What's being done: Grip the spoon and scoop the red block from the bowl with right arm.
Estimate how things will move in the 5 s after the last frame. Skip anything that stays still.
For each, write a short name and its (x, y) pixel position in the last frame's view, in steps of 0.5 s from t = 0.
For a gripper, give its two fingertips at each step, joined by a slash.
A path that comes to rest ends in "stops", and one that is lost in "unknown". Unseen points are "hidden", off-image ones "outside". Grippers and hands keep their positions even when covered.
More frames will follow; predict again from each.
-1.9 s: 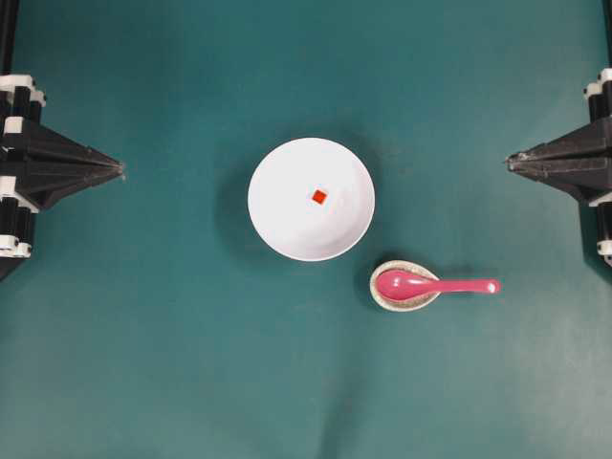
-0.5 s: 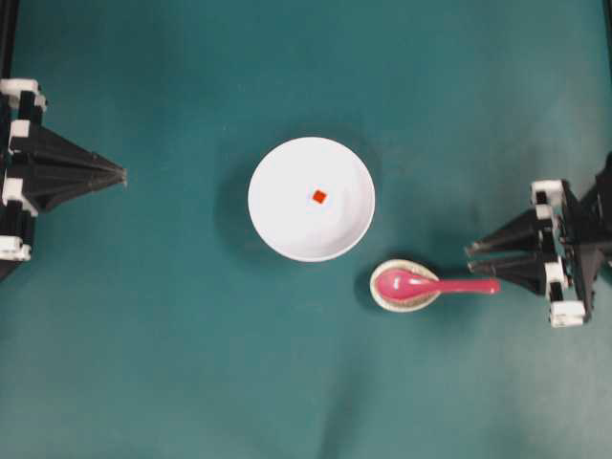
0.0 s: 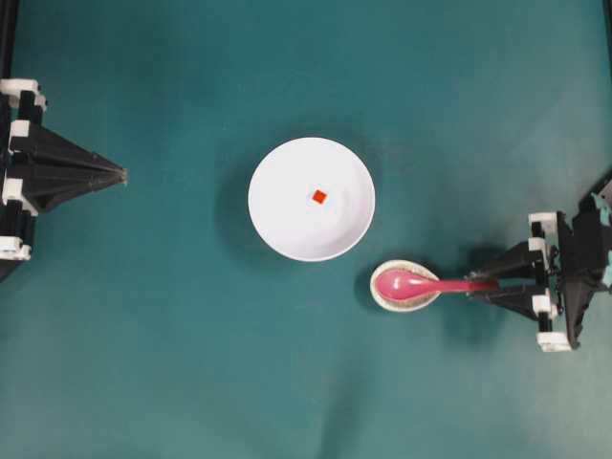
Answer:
pink spoon: (433, 285) (433, 285) (431, 284) (429, 282) (421, 284) (396, 265) (353, 216) (322, 208) (324, 215) (350, 211) (357, 201)
robot's right gripper: (476, 302)/(475, 261) (479, 298)/(478, 257) (481, 298)/(481, 257) (479, 298)/(479, 261) (475, 303)/(473, 268) (453, 289)/(452, 250) (411, 242)/(412, 202) (372, 205)/(377, 173) (346, 231)/(357, 202) (371, 212)/(388, 182) (382, 213)/(398, 182)

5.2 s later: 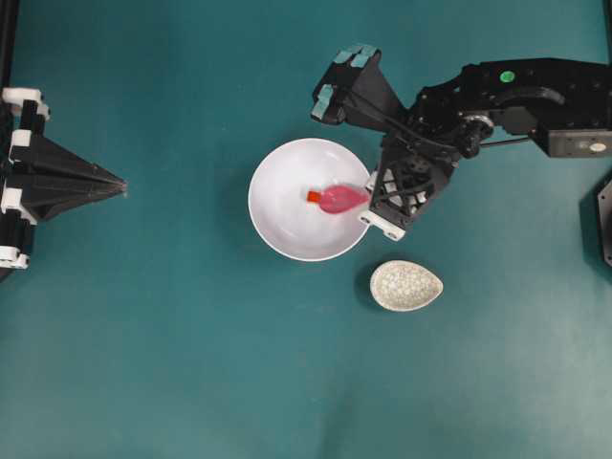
pink spoon: (354, 197) (339, 195) (332, 200) (315, 201) (306, 201) (303, 200) (298, 199) (355, 211) (410, 237) (425, 286) (430, 280)
small red block: (314, 197) (299, 203) (291, 205) (274, 205) (267, 206) (266, 208) (290, 219) (310, 209) (321, 198) stops
robot's right gripper: (374, 210)/(390, 181) (358, 208)/(374, 179) (352, 214)/(367, 184) (335, 217)/(350, 187) (325, 217)/(339, 186) (319, 214)/(333, 186) (320, 211)/(331, 189) (361, 209)/(372, 187) (454, 249)/(467, 232) (453, 296)/(465, 278) (455, 291)/(467, 272)

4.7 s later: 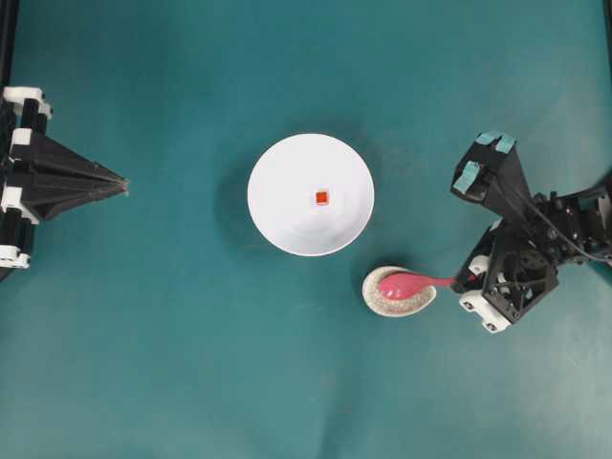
pink spoon: (424, 284) (435, 277) (435, 281) (434, 286) stops
robot's right gripper: (453, 293)/(465, 274) (464, 289)/(475, 270) (469, 294)/(487, 262) (472, 289)/(490, 242) (480, 304)/(483, 250) (484, 326)/(472, 272) (485, 258)/(469, 204) (497, 226)/(485, 172) (478, 253)/(470, 201) (467, 278)/(464, 227) (470, 308)/(468, 256)

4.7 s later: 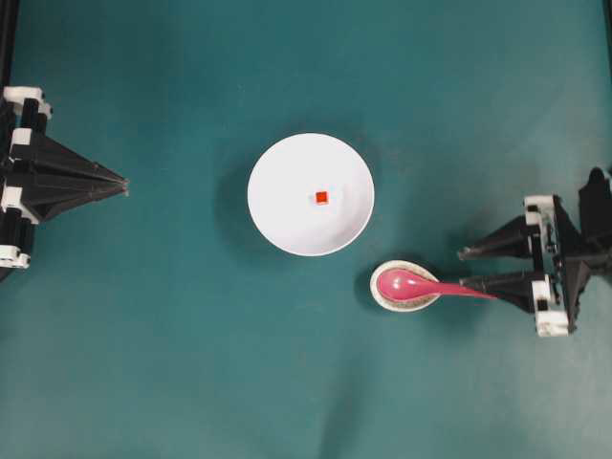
pink spoon: (434, 288) (434, 288) (433, 288) (428, 284) (404, 268) (380, 252) (350, 227) (323, 198) (340, 197) (338, 196) (323, 195)
small red block: (321, 198) (321, 198) (321, 198) (321, 198) (321, 198) (321, 198) (321, 198) (321, 198) hidden (310, 198) (290, 199)
robot's left gripper: (118, 184)/(117, 193) (119, 185)/(118, 194) (119, 186)/(118, 195) (119, 186)/(118, 195) (120, 185)/(118, 194) (118, 180)/(117, 189) (98, 176)/(97, 185) (90, 175)/(89, 184) stops
robot's right gripper: (470, 289)/(468, 238) (470, 307)/(469, 255) (472, 305)/(472, 253) (474, 298)/(473, 259) (471, 299)/(470, 265) (445, 273)/(447, 237) (396, 245)/(395, 209) (354, 209)/(363, 181) (363, 202)/(376, 172) (378, 203)/(389, 170) (351, 200)/(361, 168)

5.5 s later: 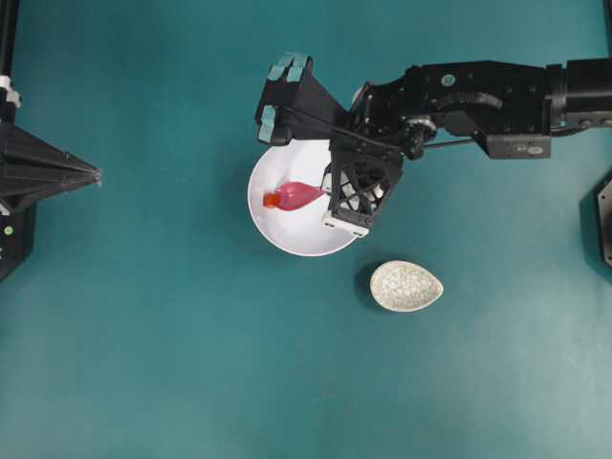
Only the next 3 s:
pink spoon: (309, 193) (305, 201) (307, 205) (322, 196) (318, 183) (326, 170) (328, 165)
small red block: (272, 200) (268, 204) (271, 205) (285, 196) (280, 178) (289, 164) (291, 158)
robot's right gripper: (330, 203)/(338, 170) (319, 212)/(328, 179) (333, 221)/(340, 188) (357, 212)/(365, 180) (358, 203)/(366, 170) (377, 190)/(383, 153) (379, 186)/(386, 149)

